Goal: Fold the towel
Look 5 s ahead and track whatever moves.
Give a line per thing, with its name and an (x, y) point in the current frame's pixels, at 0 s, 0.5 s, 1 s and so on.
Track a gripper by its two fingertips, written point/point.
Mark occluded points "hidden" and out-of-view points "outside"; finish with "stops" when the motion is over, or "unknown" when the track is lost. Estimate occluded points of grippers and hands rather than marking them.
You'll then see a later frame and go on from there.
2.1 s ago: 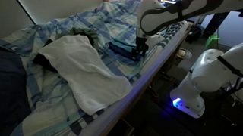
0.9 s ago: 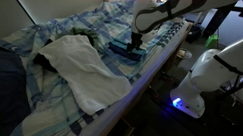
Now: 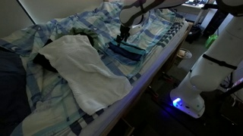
gripper: (125, 41)/(119, 46) (121, 36)/(115, 40) (121, 37)/(115, 41) (122, 35)/(116, 38) (119, 37)/(113, 40) (120, 38)/(114, 40) (122, 41)/(115, 43) (120, 44)/(114, 45) (119, 45)/(116, 45) (118, 44)/(117, 44) (117, 43)/(117, 43)

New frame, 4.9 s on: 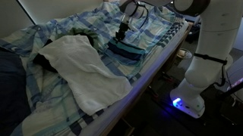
blue striped towel: (125, 52) (126, 51) (127, 51) (128, 50) (129, 50) (129, 50) (130, 51) (132, 51) (134, 51) stops
gripper: (117, 43)/(117, 43) (119, 43)/(119, 43) (122, 42)/(121, 42) (124, 41)/(124, 41) (126, 40)/(125, 40) (126, 41)/(125, 41) (128, 42)/(127, 42) (134, 44)/(134, 44) (137, 44)/(137, 44) (139, 48)/(139, 48) (141, 48)/(141, 49)

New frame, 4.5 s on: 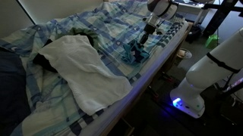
gripper: (139, 48)/(139, 48) (141, 48)/(142, 49) (146, 44)/(148, 46) (146, 42)/(148, 44) (141, 42)/(144, 45) (137, 38)/(140, 41) (134, 36)/(138, 41) (130, 42)/(137, 46) (129, 46)/(133, 49) (135, 44)/(135, 45) (138, 42)/(139, 42)

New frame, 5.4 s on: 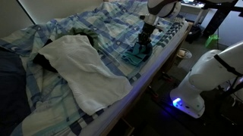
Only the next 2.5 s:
gripper: (139, 48)/(140, 49) (140, 54)/(141, 54) (140, 57)/(141, 58) (139, 57)/(143, 61) (140, 54)/(145, 59) (140, 51)/(145, 56)

